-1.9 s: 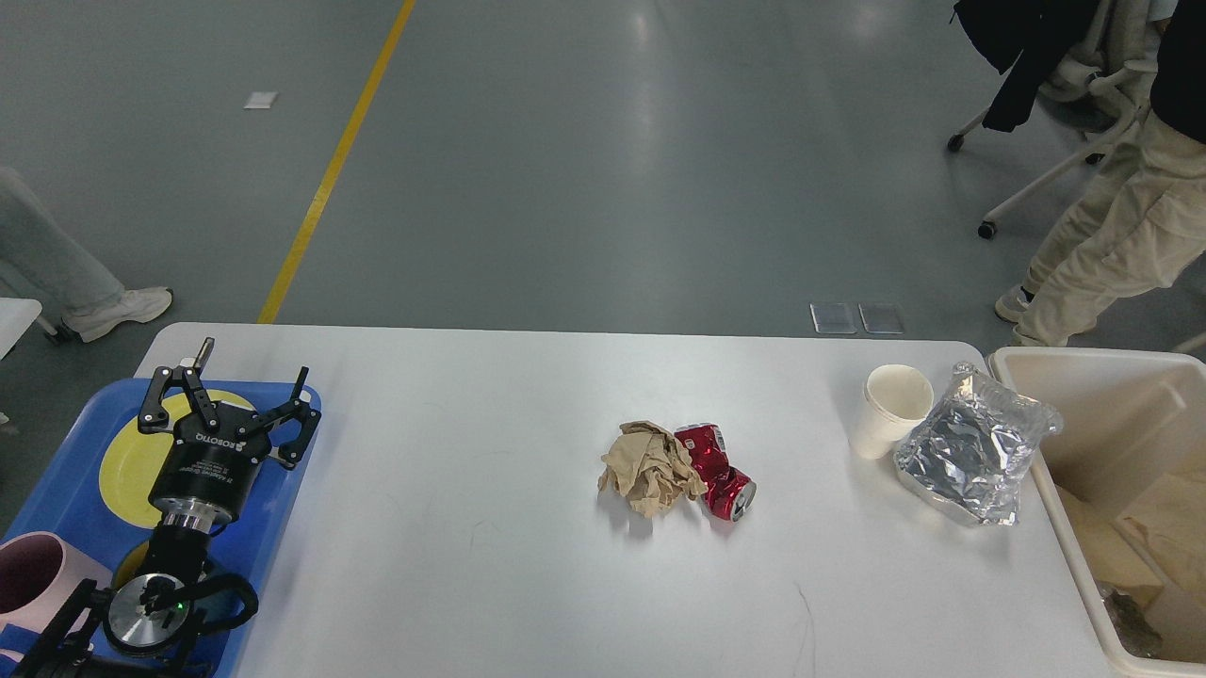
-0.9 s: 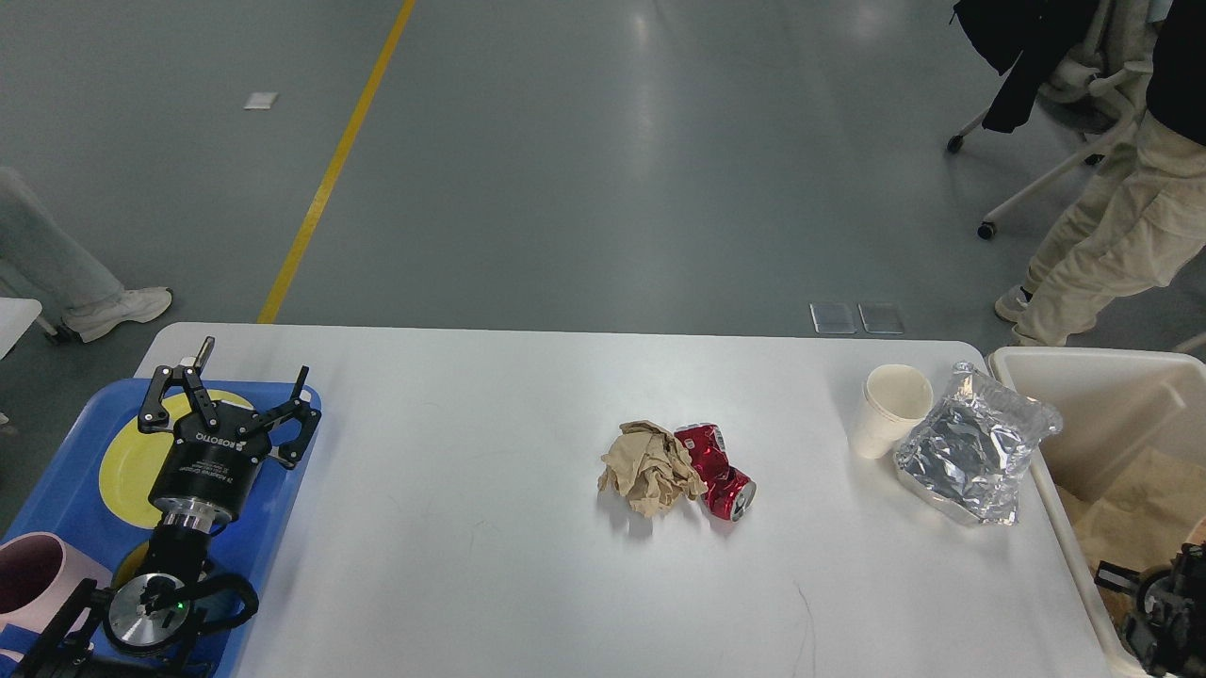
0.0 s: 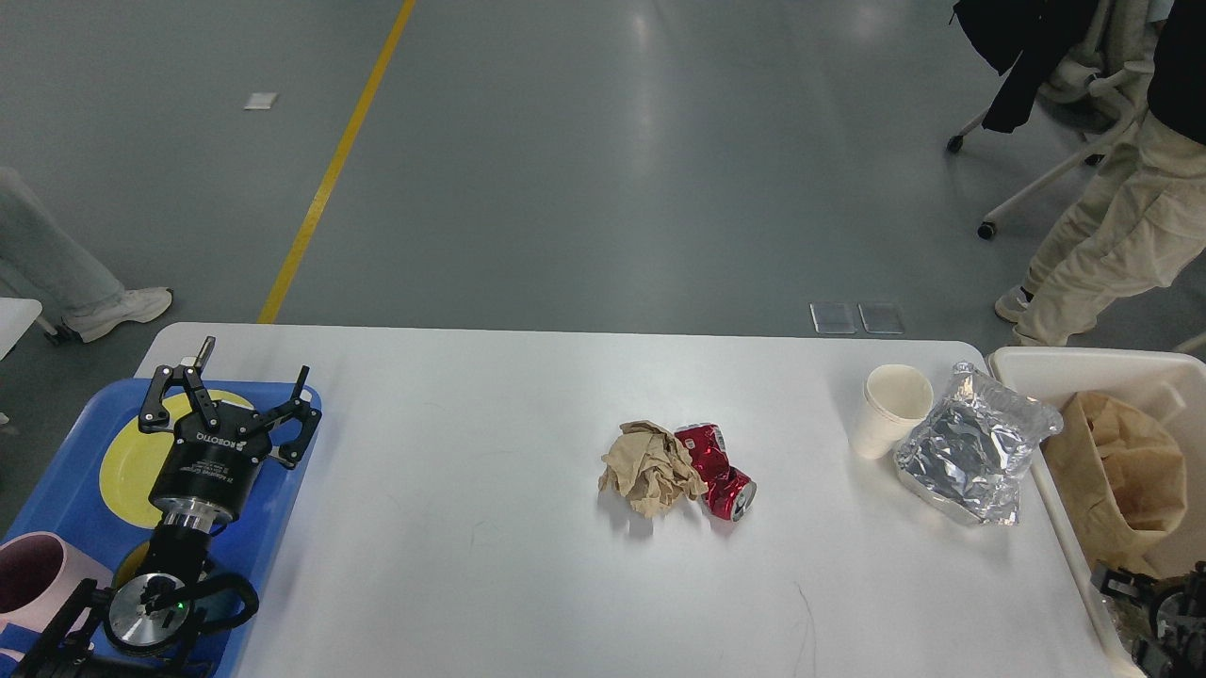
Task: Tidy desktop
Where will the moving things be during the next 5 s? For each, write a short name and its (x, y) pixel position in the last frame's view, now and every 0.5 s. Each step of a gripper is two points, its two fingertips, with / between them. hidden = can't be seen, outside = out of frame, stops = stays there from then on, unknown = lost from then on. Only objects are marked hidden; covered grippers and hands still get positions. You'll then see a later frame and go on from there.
white paper cup: (891, 411) (891, 411) (891, 411) (891, 411) (891, 411) (891, 411) (883, 407) (896, 399) (900, 404) (895, 386) (981, 427)
robot's right gripper: (1136, 586)/outside (1189, 533)/outside (1055, 445)/(1180, 428) (967, 390)/(1088, 374) (913, 342)/(1001, 344) (899, 387)/(979, 392) (882, 397)/(951, 405) (919, 415)/(919, 415) (925, 414)/(925, 414) (915, 405)/(915, 405) (1010, 434)/(1010, 434)

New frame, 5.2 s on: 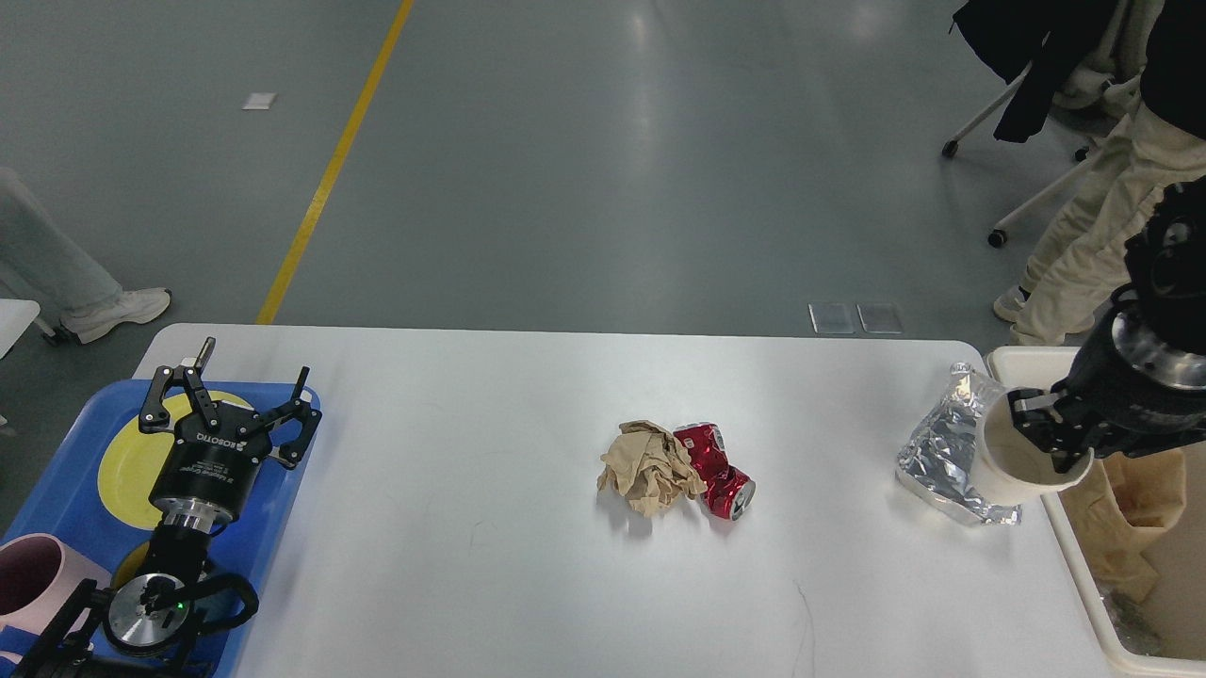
white paper cup: (1027, 452) (1115, 485) (1195, 549) (1172, 595) (1164, 586) (1128, 630) stops
robot's right gripper: (1082, 470)/(1082, 470) (1179, 496)/(1179, 496) outside outside (1167, 578)/outside (1170, 576)/outside (1180, 543)/outside (1076, 431)/(1194, 431) (983, 422)/(1100, 396) (907, 366)/(1000, 363) (894, 384)/(970, 398)

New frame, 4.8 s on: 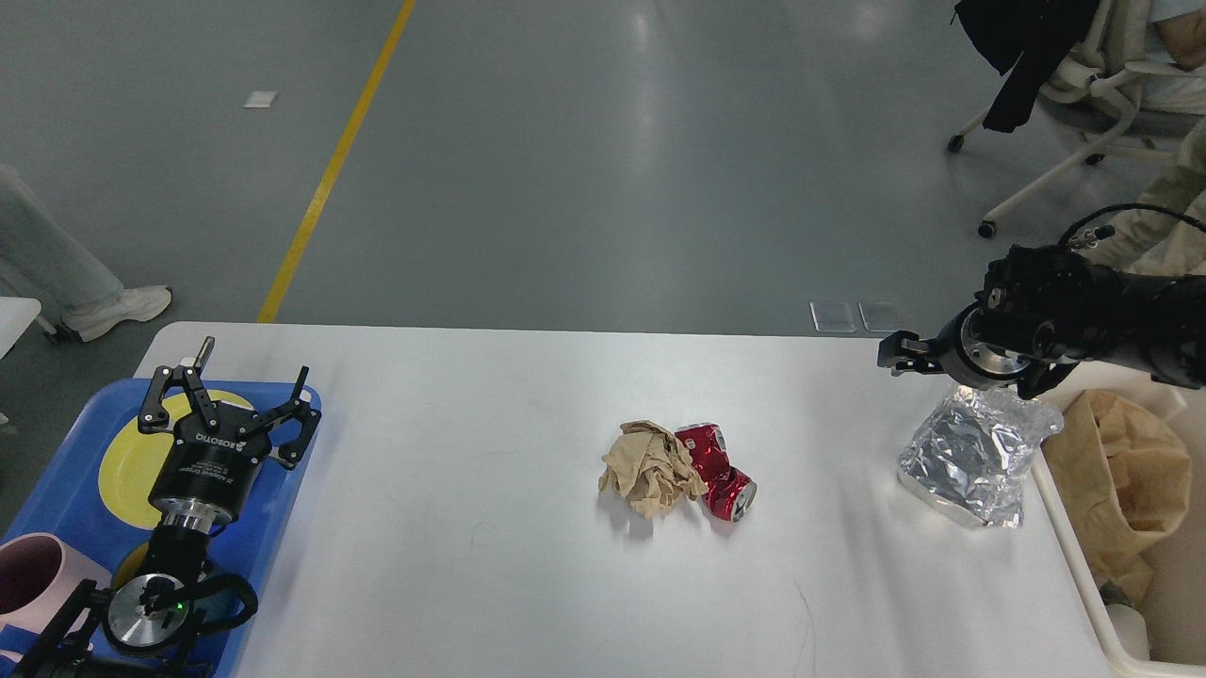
silver foil bag: (976, 446) (976, 446) (978, 446) (976, 432) (987, 435) (1057, 428) (1099, 429) hidden hidden (1204, 533) (1182, 545)
robot's right gripper: (902, 370)/(983, 382) (884, 423)/(956, 441) (892, 437)/(938, 450) (917, 453)/(917, 453) (927, 459)/(927, 459) (969, 441)/(969, 441) (1036, 434)/(1036, 434) (1165, 429)/(1165, 429) outside (1145, 560)/(1145, 560) (1085, 548)/(1166, 585)

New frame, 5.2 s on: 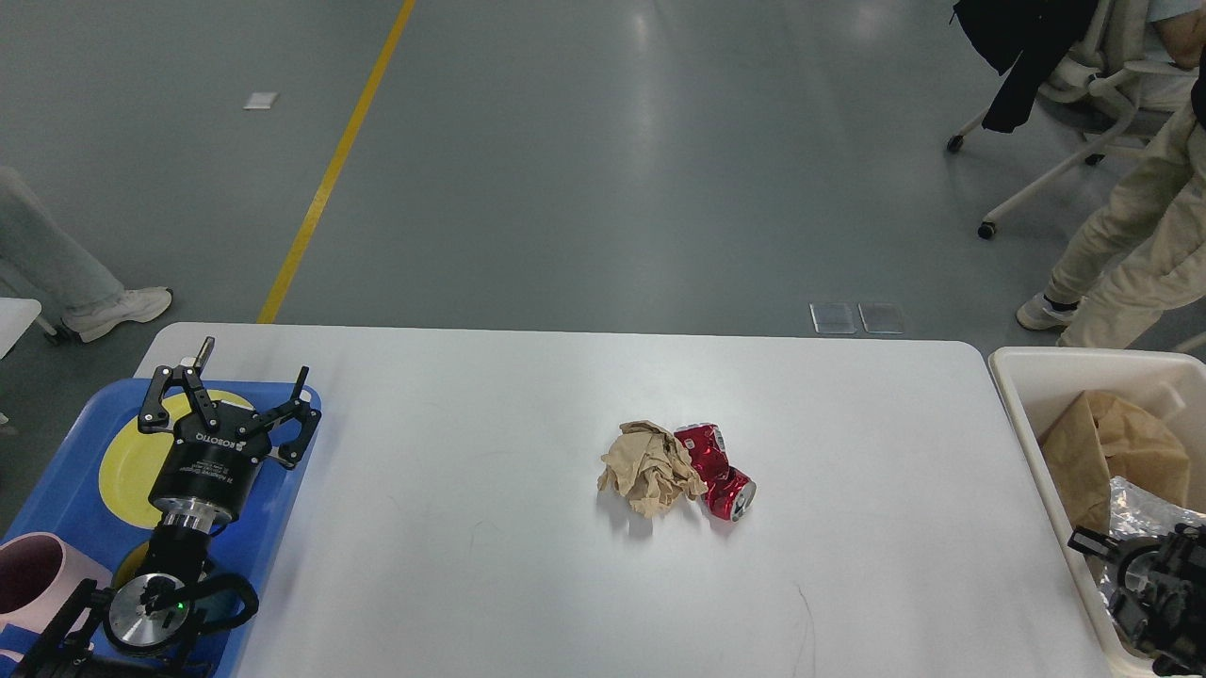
silver foil bag: (1170, 552) (1158, 577) (1150, 586) (1149, 584) (1149, 584) (1149, 584) (1149, 584) hidden hidden hidden hidden
crumpled brown paper: (650, 469) (650, 469) (650, 469) (650, 469) (650, 469) (650, 469) (650, 469) (656, 469) (664, 445) (655, 438) (663, 433)
robot's right gripper: (1087, 536)/(1171, 574) (1101, 525)/(1186, 563) (1101, 511)/(1191, 547) (1003, 421)/(1112, 416) (920, 424)/(1040, 405) (713, 392)/(801, 375) (626, 443)/(696, 426) (615, 465)/(682, 453) (662, 470)/(662, 470) (652, 474)/(652, 474) (673, 477)/(673, 477)

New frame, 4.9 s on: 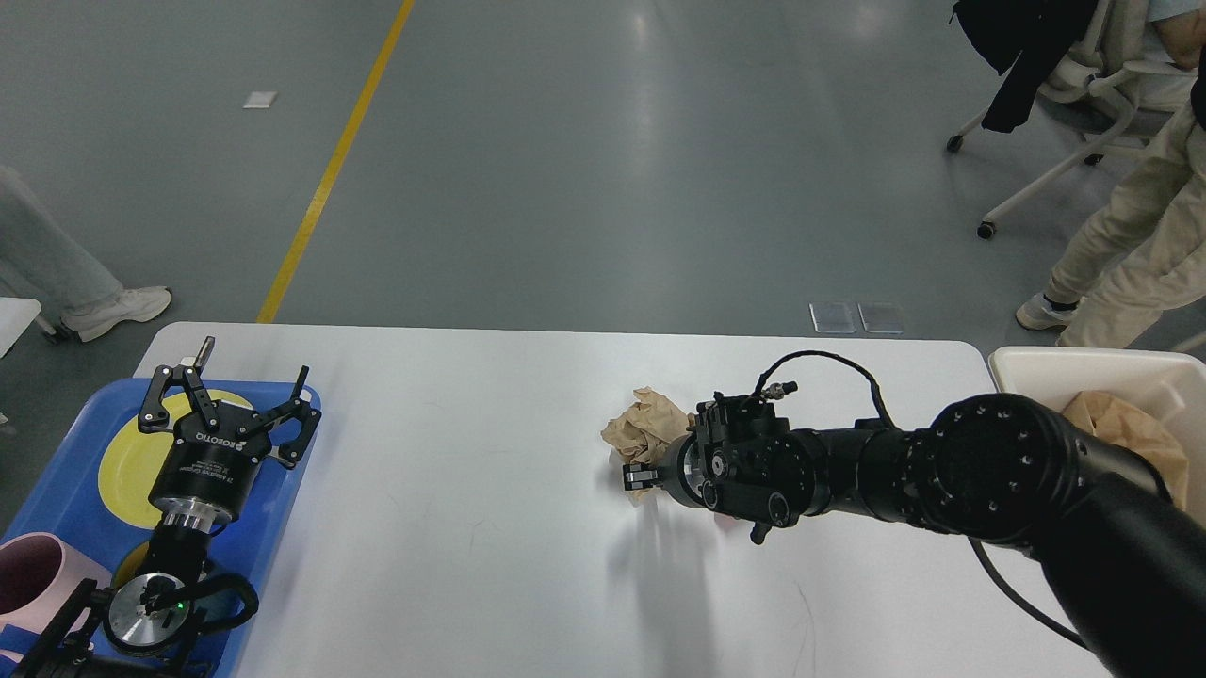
crumpled brown paper: (652, 441) (714, 398) (910, 371) (1038, 373) hidden hidden (1142, 578) hidden hidden hidden hidden
robot's right gripper: (657, 477)/(657, 477) (746, 435)/(746, 435) (958, 428)/(958, 428) (1164, 442)/(1164, 442) outside (1197, 603)/(1197, 603) (1139, 577)/outside (1177, 559)/outside (1170, 465)/outside (982, 418)/(1097, 404) (878, 407)/(979, 386)

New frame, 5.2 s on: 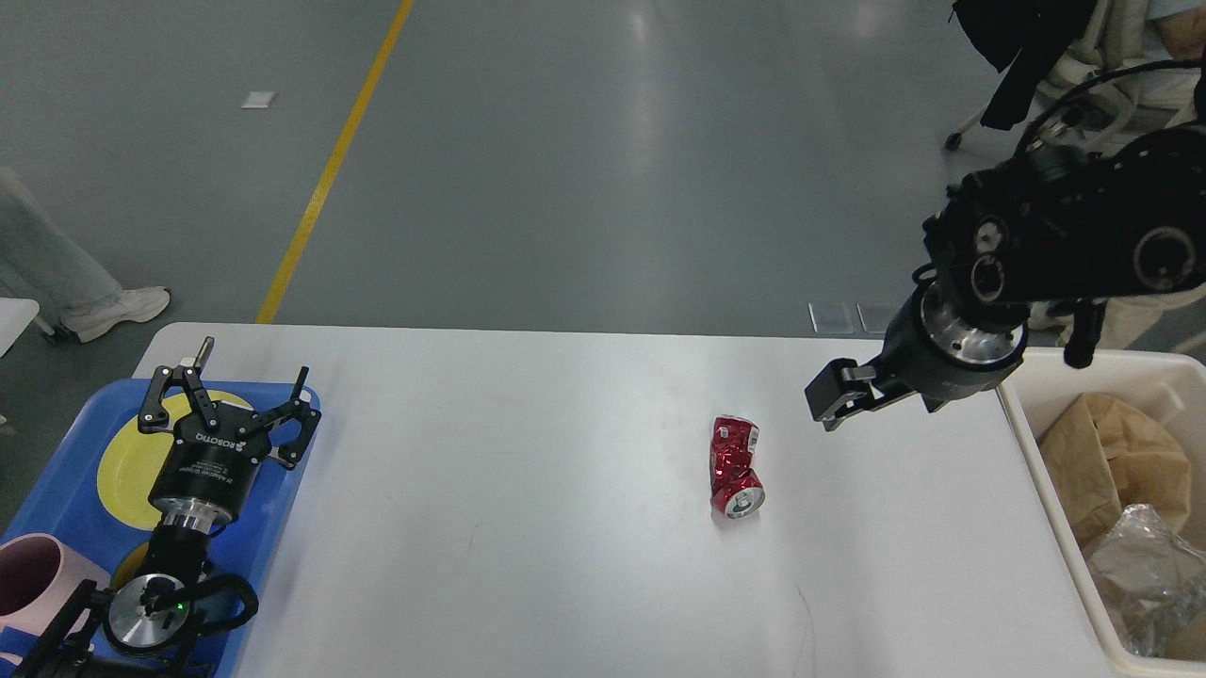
crushed red can: (737, 467) (737, 467) (737, 467) (737, 467) (747, 465) (753, 465) (814, 458) (922, 444) (1031, 430) (1176, 485) (1204, 559)
robot's right gripper: (822, 421)/(913, 401) (714, 445)/(786, 442) (697, 465)/(764, 460) (716, 471)/(766, 468) (740, 466)/(743, 466) (748, 477)/(748, 477) (771, 456)/(771, 456) (926, 427)/(926, 427) (1008, 426)/(1008, 426) outside outside

